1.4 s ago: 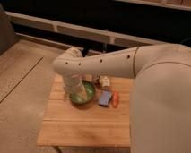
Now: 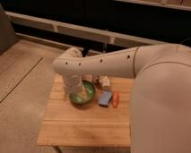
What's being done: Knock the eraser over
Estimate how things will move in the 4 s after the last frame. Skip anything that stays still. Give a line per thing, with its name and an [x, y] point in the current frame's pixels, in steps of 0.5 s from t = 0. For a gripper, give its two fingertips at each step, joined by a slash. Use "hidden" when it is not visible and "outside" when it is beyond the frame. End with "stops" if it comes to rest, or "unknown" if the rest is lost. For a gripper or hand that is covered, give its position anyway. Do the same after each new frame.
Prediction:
robot's right gripper: [67, 100]/[85, 98] [67, 100]/[85, 98] [68, 95]/[86, 92] [75, 82]/[91, 76] [83, 83]/[99, 78] [89, 83]/[103, 78] [84, 81]/[97, 77] [86, 81]/[98, 76] [90, 78]/[101, 72]

